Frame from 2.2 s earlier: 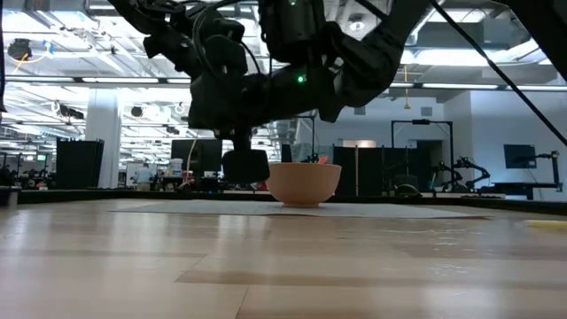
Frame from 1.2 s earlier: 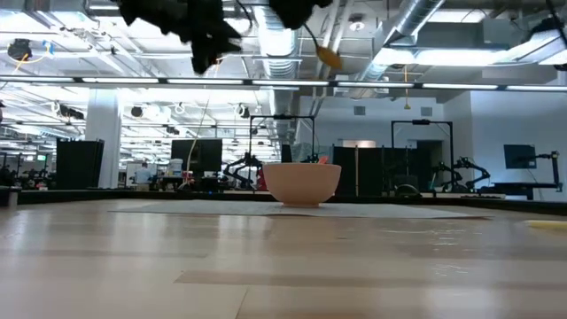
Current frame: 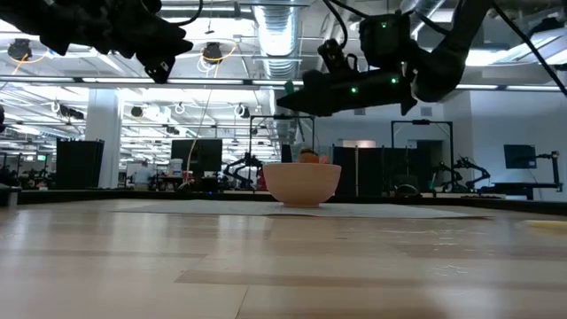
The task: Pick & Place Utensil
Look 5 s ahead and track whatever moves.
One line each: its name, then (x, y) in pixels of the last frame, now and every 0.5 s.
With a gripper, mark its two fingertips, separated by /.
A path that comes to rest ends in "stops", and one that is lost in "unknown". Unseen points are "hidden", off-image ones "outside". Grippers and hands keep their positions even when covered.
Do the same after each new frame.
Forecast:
orange utensil with green handle: (301, 128) (304, 173) stops
left gripper: (193, 46)/(186, 32) (193, 46)/(186, 32) (193, 46)/(186, 32) (193, 46)/(186, 32) (180, 18)/(173, 4) outside outside (142, 3)/(136, 0) outside outside outside
right gripper: (276, 104)/(278, 100) (274, 109)/(283, 106) (264, 53)/(273, 51) (356, 94)/(363, 91) (473, 132)/(480, 131) (431, 162)/(438, 160) (379, 144)/(385, 148) (348, 131)/(357, 144) (308, 120)/(319, 133) (296, 114)/(308, 128) (292, 112)/(305, 126)

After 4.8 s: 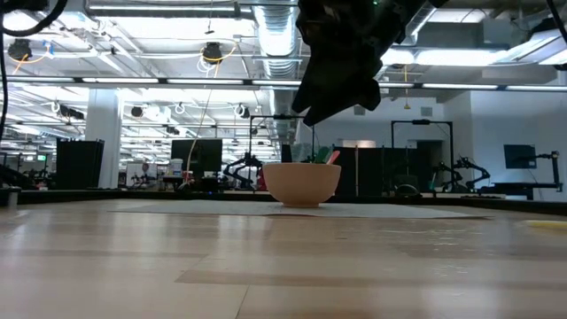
amber faceted tumbler: hidden hidden hidden hidden hidden hidden hidden hidden (179, 125) (211, 155) (213, 148)
left gripper: outside outside outside outside outside outside outside outside (168, 105)/(174, 103) (201, 136)/(206, 134) (204, 129)/(209, 127)
right gripper: (292, 112)/(306, 126) (292, 114)/(305, 127) (291, 116)/(303, 129) (291, 117)/(303, 129) (291, 117)/(303, 129) (291, 118)/(303, 129) (291, 118)/(304, 130) (287, 115)/(300, 127) (283, 111)/(296, 123) (275, 104)/(285, 116) (267, 97)/(278, 110)

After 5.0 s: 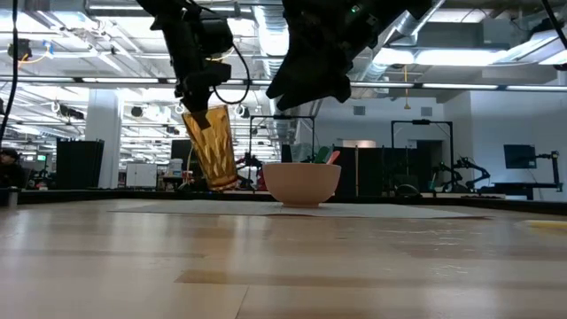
amber faceted tumbler: (213, 148) (211, 162) (217, 163) stops
left gripper: (204, 129)/(209, 127) (204, 143)/(209, 140) (209, 129)/(214, 127) (207, 106)/(212, 102) (201, 75)/(206, 69) (195, 45)/(200, 35) (196, 37)/(200, 26) (198, 35)/(202, 24) (199, 34)/(203, 24) stops
right gripper: (267, 97)/(278, 110) (265, 95)/(276, 108) (265, 95)/(276, 108) (329, 113)/(338, 121) (437, 143)/(442, 144) (545, 173)/(545, 166) (565, 188)/(565, 179) (565, 195)/(565, 186) outside outside outside

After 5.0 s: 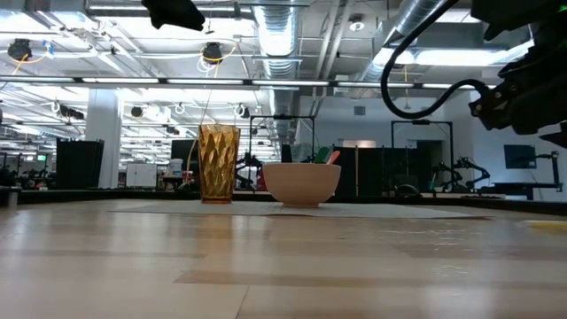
yellow straw: (551, 224) (551, 224) (551, 224) (546, 224) (478, 190) (334, 107) (234, 55) (229, 92) (230, 126) (231, 138) (231, 138)
left gripper: (202, 31)/(206, 20) (203, 29)/(206, 19) (204, 28)/(207, 17) (207, 24)/(210, 13) (207, 21)/(211, 10) (195, 14)/(197, 5) (178, 17)/(179, 7) (178, 34)/(180, 22) (179, 39)/(182, 27) (180, 36)/(183, 25) (182, 34)/(184, 23)
right gripper: outside outside (565, 208)/(565, 203) (565, 216)/(565, 212) (457, 165)/(460, 164) (317, 95)/(323, 97) (229, 8)/(234, 7) (227, 46)/(232, 46) (222, 59)/(225, 41) (219, 32)/(228, 10) outside

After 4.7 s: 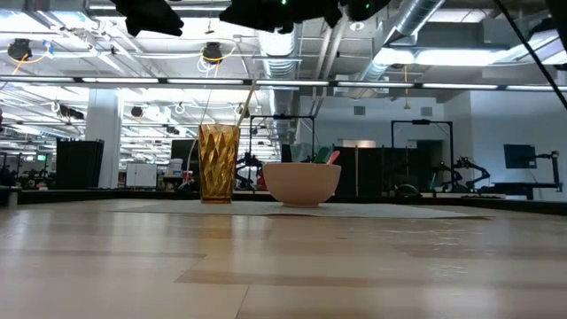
left gripper: (181, 35)/(183, 24) (182, 34)/(185, 22) (183, 32)/(187, 20) outside (113, 1)/(108, 0) (130, 23)/(126, 17) (147, 45)/(144, 34) (158, 58)/(154, 44) stops
right gripper: (219, 18)/(232, 0) outside outside outside (462, 2)/(472, 0) (455, 18)/(465, 10) (447, 35)/(458, 20) (442, 48)/(453, 30) (442, 55)/(452, 37) (441, 61)/(451, 43) (441, 61)/(451, 43)

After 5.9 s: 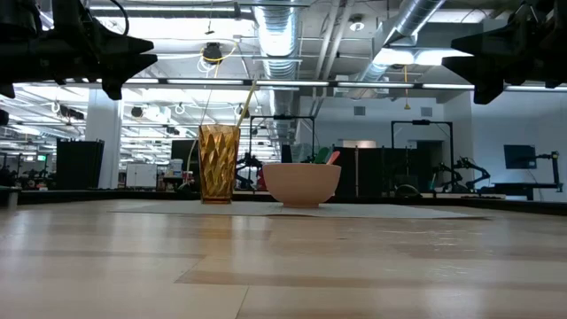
left gripper: (158, 58)/(154, 44) (158, 58)/(154, 44) (156, 52)/(150, 37) (148, 36)/(137, 18) (146, 32)/(134, 13) stops

